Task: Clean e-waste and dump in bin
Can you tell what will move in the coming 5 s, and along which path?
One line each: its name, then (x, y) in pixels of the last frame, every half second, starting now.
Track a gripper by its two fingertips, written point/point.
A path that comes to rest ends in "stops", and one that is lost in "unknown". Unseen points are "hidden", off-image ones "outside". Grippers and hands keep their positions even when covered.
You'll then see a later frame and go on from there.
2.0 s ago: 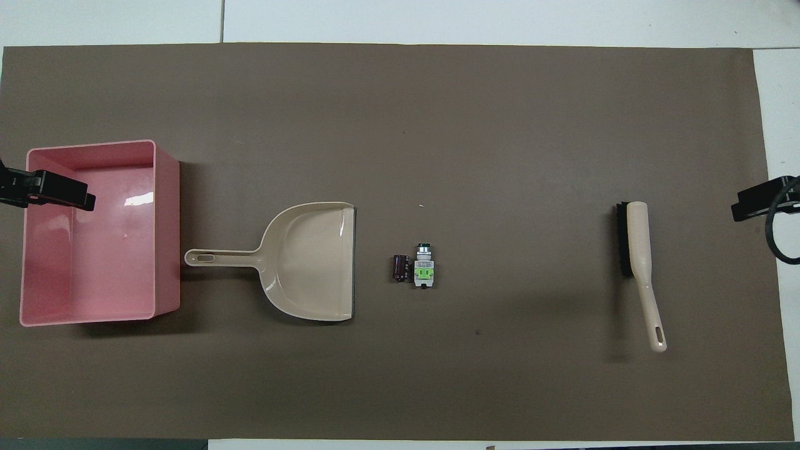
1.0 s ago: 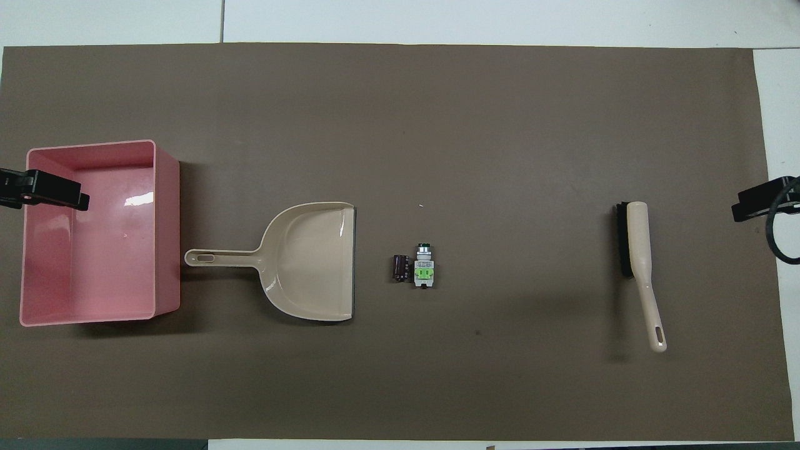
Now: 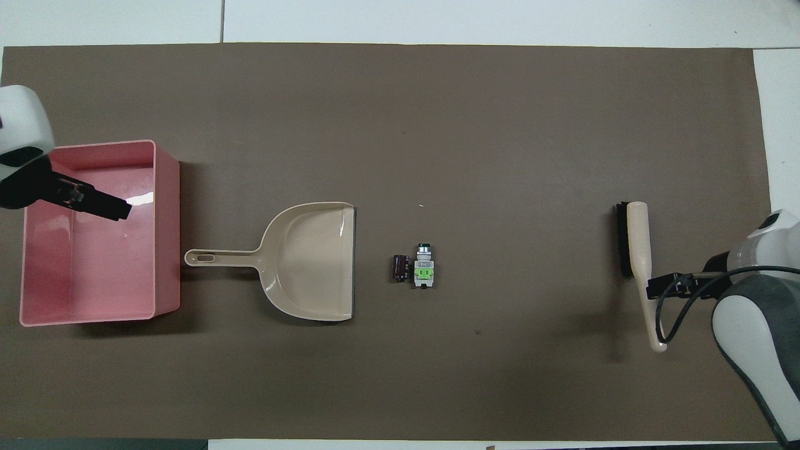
beige dustpan: (285, 261) (285, 261) (285, 261) (285, 261) (285, 260) (286, 255) (290, 255) (303, 264) (308, 269) stops
beige hand brush with black bristles: (641, 270) (641, 270) (641, 270) (641, 270) (641, 270) (641, 270) (640, 269) (630, 262) (578, 268) (527, 278) (489, 287)
robot's left gripper: (121, 210)/(66, 190) (163, 240)/(140, 190) (225, 262)/(222, 215) (235, 279)/(234, 235) (239, 271)/(238, 244) (241, 264)/(240, 248) (239, 257)/(239, 241) (257, 265)/(259, 249) (260, 270)/(261, 254) stops
robot's right gripper: (701, 292)/(651, 293) (682, 300)/(636, 300) (673, 308)/(634, 309) (668, 308)/(637, 310) (663, 308)/(639, 310) (662, 309)/(640, 310) (656, 309)/(644, 310) (655, 296)/(642, 298) (599, 310)/(585, 311) (544, 321)/(530, 322) (503, 326)/(490, 328)

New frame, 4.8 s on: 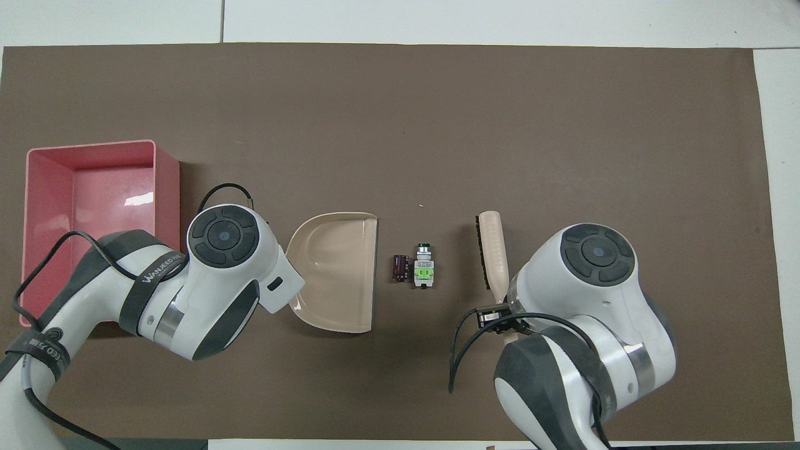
beige hand brush with black bristles: (499, 285) (475, 290) (466, 299) (450, 299) (435, 300) (417, 301) (394, 299) (375, 298) (368, 300) (383, 298) (456, 275)
small black capacitor: (400, 267) (400, 267) (400, 267) (400, 267) (397, 267) (381, 266) (349, 263) (332, 262) (341, 264) (340, 263) (329, 255)
white and green push-button switch: (424, 266) (424, 266) (424, 266) (421, 266) (415, 266) (400, 266) (379, 262) (361, 259) (356, 259) (356, 259) (351, 252)
robot's right gripper: (517, 326)/(503, 327) (489, 330)/(476, 332) (481, 340)/(468, 341) (462, 342)/(449, 343) (445, 343)/(433, 344) (423, 345)/(411, 345) (396, 338)/(384, 338) (383, 339)/(370, 339) (372, 340)/(359, 338) (385, 341)/(372, 340) (463, 322)/(449, 323)

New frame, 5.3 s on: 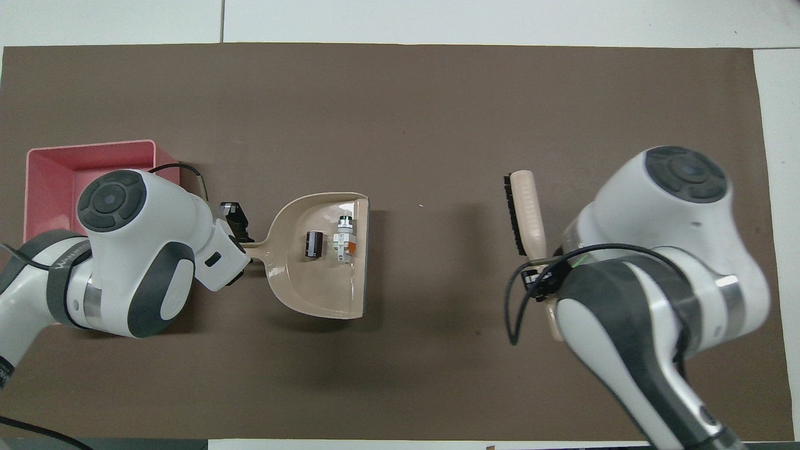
beige dustpan: (294, 254) (224, 224) (110, 204) (21, 219) (18, 222) (42, 220) (44, 220) (32, 217) (38, 211) (147, 220) (232, 242)
beige hand brush with black bristles: (535, 249) (644, 257) (653, 270) stops
small black capacitor: (314, 244) (226, 217) (112, 199) (12, 214) (17, 217) (82, 216) (133, 224) (149, 259) hidden hidden hidden
white and green push-button switch: (345, 239) (276, 206) (161, 188) (62, 205) (57, 209) (102, 209) (149, 208) (147, 210) (146, 210) hidden hidden
robot's left gripper: (246, 258)/(248, 242) (177, 230)/(178, 213) (53, 215)/(53, 196) outside outside outside outside outside outside (76, 211)/(80, 193) (188, 242)/(191, 225)
robot's right gripper: (553, 293)/(539, 295) (676, 300)/(661, 301) (674, 312)/(661, 313) (669, 311)/(656, 312) (671, 312)/(658, 312) (670, 311)/(657, 311) (669, 311)/(653, 311) (686, 307)/(643, 309) (714, 276)/(662, 279) (766, 231)/(702, 238) outside/(744, 239)

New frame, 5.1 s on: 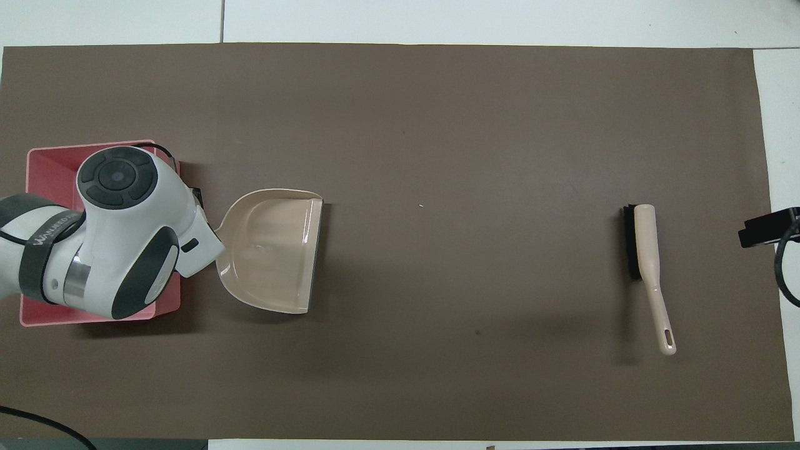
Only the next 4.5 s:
beige dustpan: (246, 246) (266, 250) (278, 255) stops
robot's left gripper: (193, 245)/(196, 228) (217, 252)/(219, 236) (231, 258)/(234, 238) (220, 262)/(218, 215) (172, 264)/(138, 227) (117, 228)/(62, 211) (73, 193)/(8, 187) (68, 200)/(3, 200) (66, 198)/outside unknown
robot's right gripper: outside/(749, 237) outside/(741, 213) (786, 208)/(718, 212) (790, 206)/(722, 210) (793, 203)/(723, 206) (799, 203)/(729, 205) stops

